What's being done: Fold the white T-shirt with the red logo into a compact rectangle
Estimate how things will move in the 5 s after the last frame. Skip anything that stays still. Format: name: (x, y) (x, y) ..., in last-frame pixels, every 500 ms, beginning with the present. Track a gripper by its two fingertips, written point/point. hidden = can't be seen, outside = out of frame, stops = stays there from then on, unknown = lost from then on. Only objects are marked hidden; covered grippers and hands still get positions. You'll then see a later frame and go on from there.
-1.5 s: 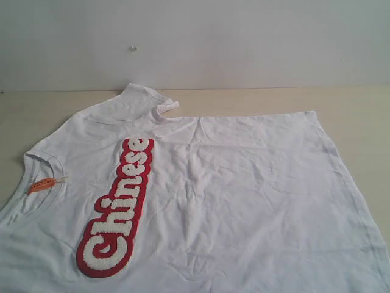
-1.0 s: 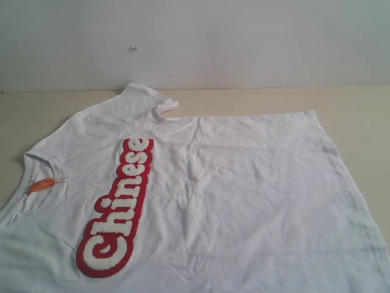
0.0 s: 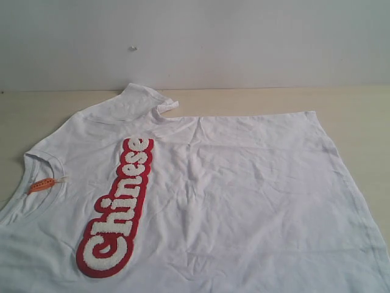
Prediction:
robot's left gripper: outside outside (27, 44)/(28, 45) outside outside (14, 160)/(1, 197) (8, 148)/(11, 178) (4, 146)/outside (25, 157)/(13, 199) (36, 143)/(25, 195) (27, 145)/(8, 195)
robot's right gripper: outside outside outside (340, 76)/(351, 69) (333, 142)/(333, 130) (348, 193)/(340, 160) (336, 153)/(343, 122) (346, 168)/(345, 136) (337, 165)/(336, 133) (333, 162)/(333, 130) (329, 163)/(329, 132)

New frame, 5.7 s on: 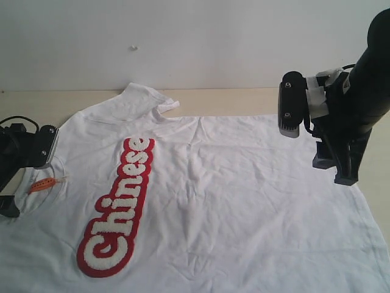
robot's left gripper: (34, 164)/(17, 212) (34, 168)/(15, 214) (35, 174)/(15, 218) (35, 175)/(12, 217) stops
robot's right gripper: (316, 168)/(316, 137) (314, 170)/(313, 140) (313, 171)/(311, 140) (314, 182)/(311, 149) (336, 207)/(319, 149) (362, 204)/(349, 155) (350, 209)/(334, 163) (352, 212)/(335, 170) (351, 213)/(335, 174) (345, 212)/(333, 173) (341, 210)/(331, 172)

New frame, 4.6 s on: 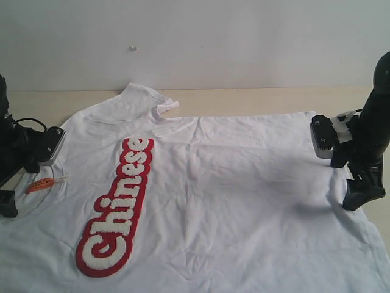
white T-shirt with red logo: (194, 199) (193, 199) (191, 199) (190, 199) (189, 198) (188, 197) (188, 197) (186, 196) (170, 175) (169, 124) (171, 79)
robot's left gripper: (35, 175)/(11, 217) (35, 175)/(11, 217) (35, 175)/(12, 217) (27, 190)/(26, 192) (27, 189)/(26, 192) (27, 189)/(25, 192) (27, 190)/(25, 192) (25, 184)/(24, 187) (12, 133)/(11, 136) outside outside
robot's right gripper: (345, 212)/(333, 173) (340, 210)/(331, 171) (339, 209)/(331, 171) (338, 191)/(338, 186) (340, 187)/(340, 185) (340, 183)/(341, 181) (340, 183)/(341, 182) (342, 171)/(342, 169) (346, 129)/(346, 126) (379, 44)/(380, 41) outside

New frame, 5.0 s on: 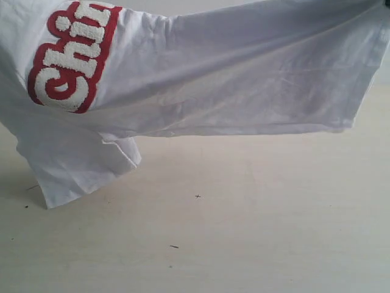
white T-shirt with red logo: (171, 79) (168, 72) (177, 110) (173, 115) (170, 121) (167, 125) (166, 121) (167, 115) (177, 123) (183, 127) (165, 143)
robot's left gripper: outside outside outside outside outside (11, 90)/(12, 92) (14, 80)/(16, 82) outside outside outside (10, 87)/(11, 90)
robot's right gripper: outside outside (368, 48)/(369, 45) outside (389, 39)/outside (337, 94)/(339, 93) (324, 76)/(326, 75) (338, 65)/(340, 64) (355, 36)/(357, 35) (368, 20)/(371, 18) (325, 77)/(327, 76)

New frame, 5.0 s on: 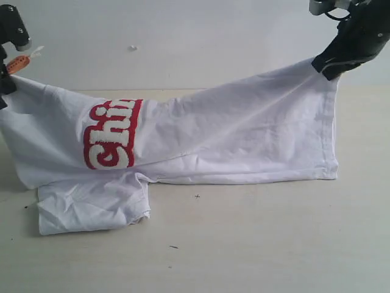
white T-shirt with red logo: (165, 143) (167, 135) (167, 127) (164, 125) (163, 126) (172, 115) (170, 118) (165, 128) (163, 132) stops
robot's left gripper: (10, 87)/(11, 90) (41, 89)/(42, 91) (29, 50)/(53, 78) (7, 56)/(40, 88) (8, 54)/(38, 92) (10, 59)/(38, 97) (9, 52)/(39, 89) (10, 57)/(39, 94) (11, 58)/(39, 95) (20, 71)/(47, 105) (26, 64)/(57, 80)
robot's right gripper: (325, 77)/(327, 76) (307, 88)/(309, 87) (299, 71)/(320, 63) (297, 71)/(330, 62) (297, 73)/(330, 59) (291, 49)/(331, 35) (290, 50)/(328, 35) (287, 41)/(319, 40) (292, 34)/(320, 37) (267, 29)/(292, 27) (265, 27)/(291, 27)

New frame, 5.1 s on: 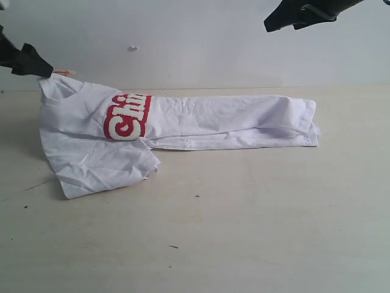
white T-shirt with red logo: (163, 131) (163, 132) (163, 132) (163, 132) (163, 132) (163, 132) (163, 133) (162, 137) (161, 139) (161, 143) (161, 152)
robot's left gripper: (17, 60)/(50, 72) (6, 39)/(35, 24) (50, 77)/(71, 79) (67, 81)/(68, 81) (101, 131)/(101, 131) (110, 149)/(110, 150) (108, 159)/(108, 159) (108, 169)/(108, 169) (107, 172)/(107, 172) (105, 174)/(106, 174) (99, 186)/(99, 187)
robot's right gripper: (265, 27)/(291, 27) (265, 27)/(290, 27) (267, 32)/(294, 35) (283, 63)/(283, 63) (267, 106)/(267, 106) (260, 144)/(260, 144) (266, 102)/(266, 102) (275, 103)/(275, 103) (255, 105)/(255, 105) (275, 141)/(275, 141) (283, 156)/(283, 156)

